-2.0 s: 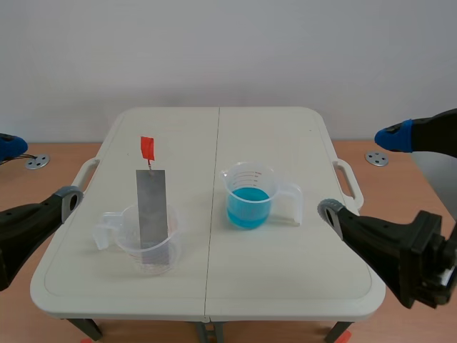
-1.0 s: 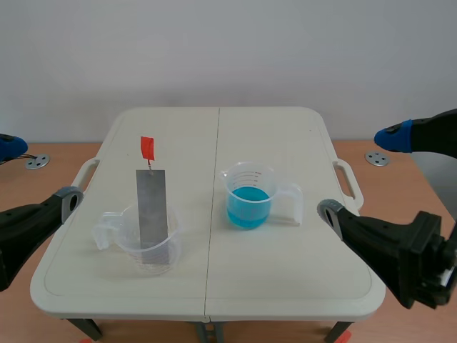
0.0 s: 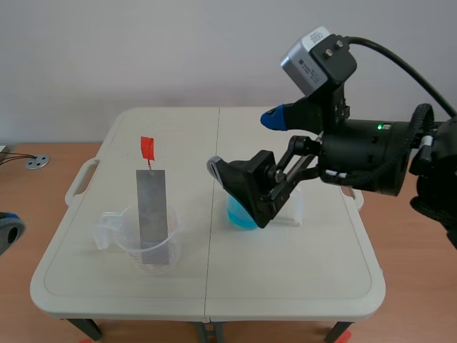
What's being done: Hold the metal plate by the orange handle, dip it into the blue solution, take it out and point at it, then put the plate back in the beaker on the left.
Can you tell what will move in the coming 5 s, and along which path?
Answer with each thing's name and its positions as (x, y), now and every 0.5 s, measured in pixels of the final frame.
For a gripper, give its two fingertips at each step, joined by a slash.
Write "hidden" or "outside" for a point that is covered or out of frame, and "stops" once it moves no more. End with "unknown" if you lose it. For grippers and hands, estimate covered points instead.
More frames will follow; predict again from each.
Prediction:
metal plate with orange handle: (153, 210) (153, 210) (153, 210) (153, 210) (153, 210) (153, 210) (154, 209) (152, 208) (151, 205) (136, 199) (125, 187)
robot's left gripper: (19, 219)/(19, 219) outside outside stops
robot's right gripper: (220, 163)/(269, 123) (177, 159)/(223, 133) (134, 157)/(181, 131) (119, 157)/(165, 132) (130, 158)/(164, 139) (140, 151)/(155, 142) (146, 146)/(148, 145) (142, 146)/(143, 145) (139, 144)/(140, 144) (116, 152)/(118, 151) (102, 134)/(104, 133)

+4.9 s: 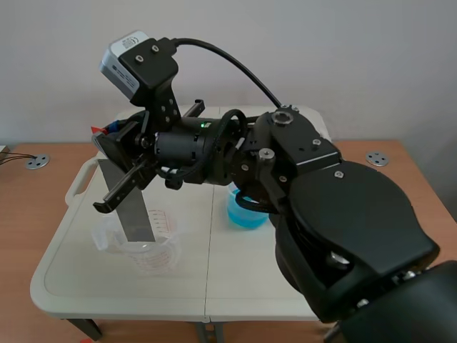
metal plate with orange handle: (124, 194) (131, 158) (139, 122) (226, 104) (265, 81) (266, 91) (265, 91) (264, 91) (264, 90) (263, 90) (262, 96)
robot's left gripper: outside outside outside outside (13, 182)/(13, 182) (98, 144)/(98, 144) (148, 148)/(148, 148) (195, 150)/(195, 150) (211, 142)/(211, 142) (211, 144)/(211, 144) (201, 144)/(201, 144)
robot's right gripper: (101, 138)/(103, 136) (99, 104)/(101, 103) (114, 42)/(116, 40) (217, 28)/(219, 27) (262, 2)/(263, 1) (265, 16)/(267, 14) (267, 14)/(268, 12) stops

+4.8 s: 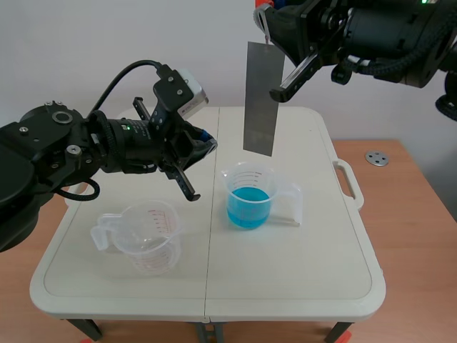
metal plate with orange handle: (263, 89) (261, 107) (259, 124) (255, 148) (250, 177) stops
robot's left gripper: (211, 144)/(211, 144) (169, 148)/(169, 148) (93, 173)/(93, 173) (13, 230)/(13, 230) outside stops
robot's right gripper: (266, 11)/(267, 10) (262, 27)/(264, 26) (263, 55)/(264, 54) (255, 96)/(256, 95) (250, 136)/(251, 135) (251, 142)/(252, 141) stops

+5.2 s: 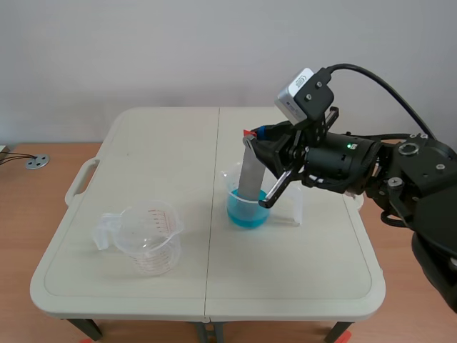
metal plate with orange handle: (251, 179) (250, 138) (250, 113) (250, 98) (250, 94) (251, 94) (252, 94) (254, 93) stops
robot's left gripper: outside outside outside (1, 218)/(1, 218) (73, 158)/(73, 158) (138, 146)/(138, 146) (190, 147)/(190, 147) (208, 147)/(208, 147) (214, 147)/(214, 147) (213, 147)/(213, 147) (117, 154)/(117, 154)
robot's right gripper: (252, 137)/(253, 136) (249, 89)/(251, 87) (255, 51)/(256, 50) (252, 25)/(253, 24) (252, 24)/(253, 22) (252, 24)/(253, 22) (252, 24)/(253, 22) (252, 24)/(253, 22) (256, 19)/(257, 17) stops

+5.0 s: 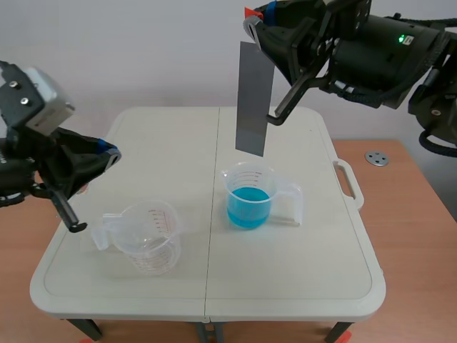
metal plate with orange handle: (254, 91) (220, 99) (187, 108) (153, 116) (121, 130) (108, 148) (124, 170) (136, 192) (143, 214) (146, 223) (147, 217)
robot's left gripper: (117, 154)/(117, 154) (11, 201)/(11, 201) outside outside outside outside outside outside outside outside outside
robot's right gripper: (256, 18)/(257, 16) (235, 24)/(236, 22) (186, 27)/(188, 25) (129, 41)/(131, 39) (83, 60)/(85, 57) (77, 68)/(79, 66) (97, 106)/(98, 104) (110, 134)/(111, 132) (122, 170)/(123, 169) (126, 182)/(127, 180) (117, 201)/(140, 162)

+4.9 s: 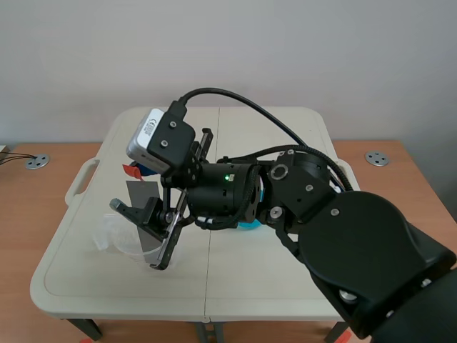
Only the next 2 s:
metal plate with orange handle: (146, 217) (152, 214) (156, 212) stops
robot's left gripper: outside outside outside outside/(4, 240) outside/(43, 188)
robot's right gripper: (119, 199)/(136, 168) (112, 202)/(152, 141) (154, 167)/(196, 117) (234, 157)/(281, 106) (292, 193)/(347, 145)

